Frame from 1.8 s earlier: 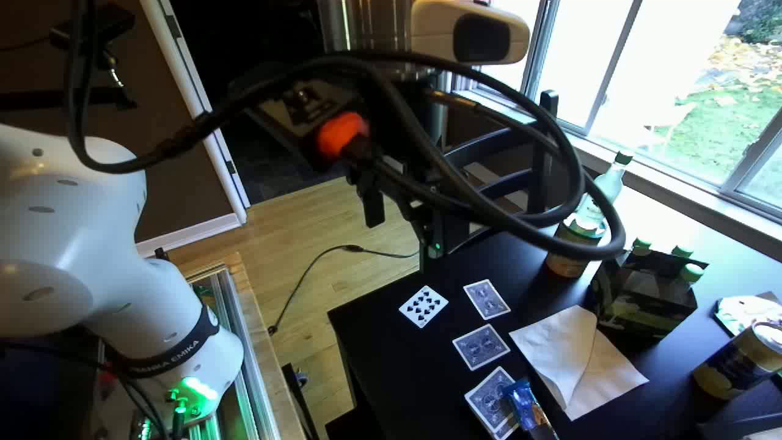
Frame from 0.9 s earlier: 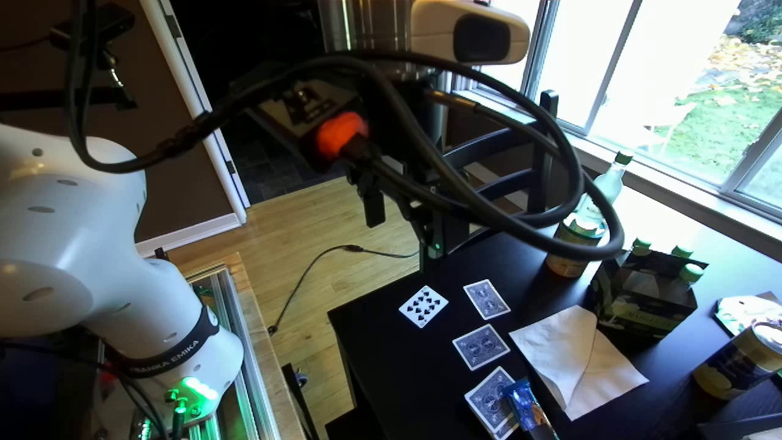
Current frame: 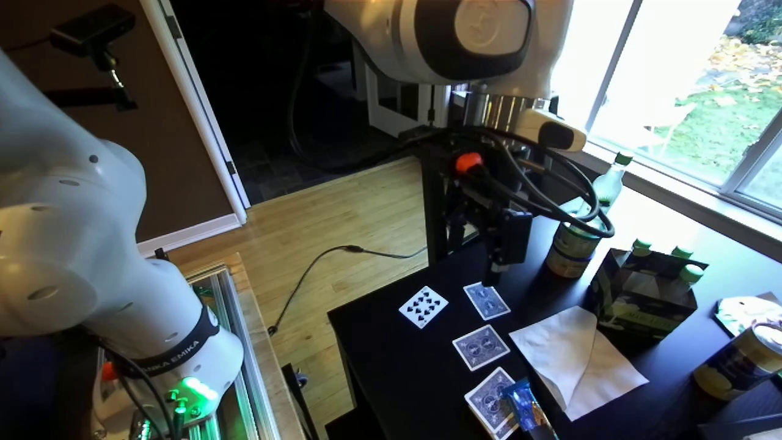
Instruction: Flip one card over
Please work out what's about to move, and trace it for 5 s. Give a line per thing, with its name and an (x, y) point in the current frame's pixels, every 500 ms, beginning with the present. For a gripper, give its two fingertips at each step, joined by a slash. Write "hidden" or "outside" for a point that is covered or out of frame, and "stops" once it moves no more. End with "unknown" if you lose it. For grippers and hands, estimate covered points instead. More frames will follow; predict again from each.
gripper: (486, 282)/(454, 250) (500, 312)/(473, 285) (503, 317)/(477, 290) (495, 313)/(473, 294) (494, 337)/(475, 322) (500, 355)/(482, 342) (509, 364)/(495, 355) (509, 372)/(496, 363) (506, 373)/(499, 368) (502, 369)/(501, 369) (504, 366)/(504, 366)

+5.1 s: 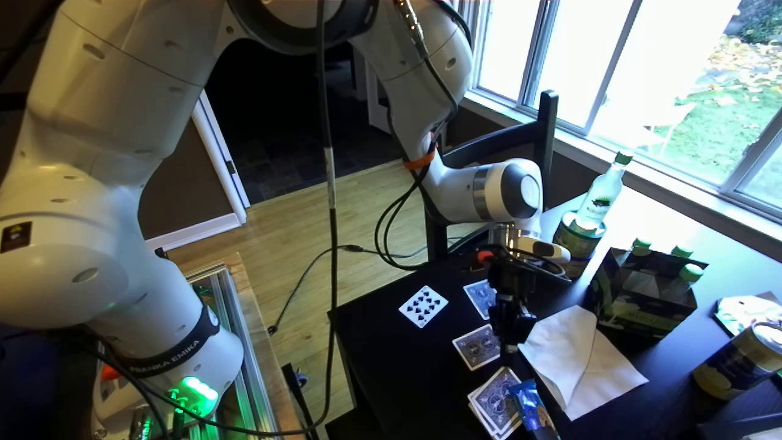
ace of spades playing card: (500, 397) (504, 385) (494, 379) (483, 375) (487, 368) (495, 358) (509, 341) (514, 334) (509, 305) (488, 252) hidden
blue snack bar packet: (534, 413) (552, 420) stops
gripper: (505, 365)/(505, 365) (511, 351)/(511, 351) (503, 344)/(503, 344) (491, 340)/(491, 340) (492, 336)/(491, 335) (501, 328)/(501, 328) (510, 317)/(509, 317) (514, 312)/(513, 312) (519, 287)/(519, 286) (485, 231)/(485, 231) (494, 226)/(494, 226)

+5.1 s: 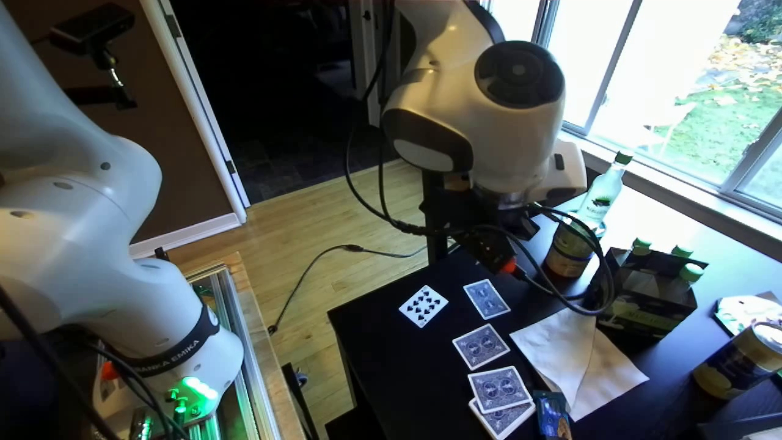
ace of spades playing card: hidden hidden hidden hidden (435, 279) (424, 282) (420, 298) (419, 306) stops
gripper: (496, 231)/(496, 231) (470, 260)/(469, 259) (458, 275)/(458, 274) (459, 281)/(459, 281) (448, 274)/(448, 273) (439, 281)/(439, 280) (438, 296)/(438, 295) (440, 299)/(439, 298) (468, 314)/(452, 295) (480, 304)/(449, 267) (459, 293)/(428, 257)

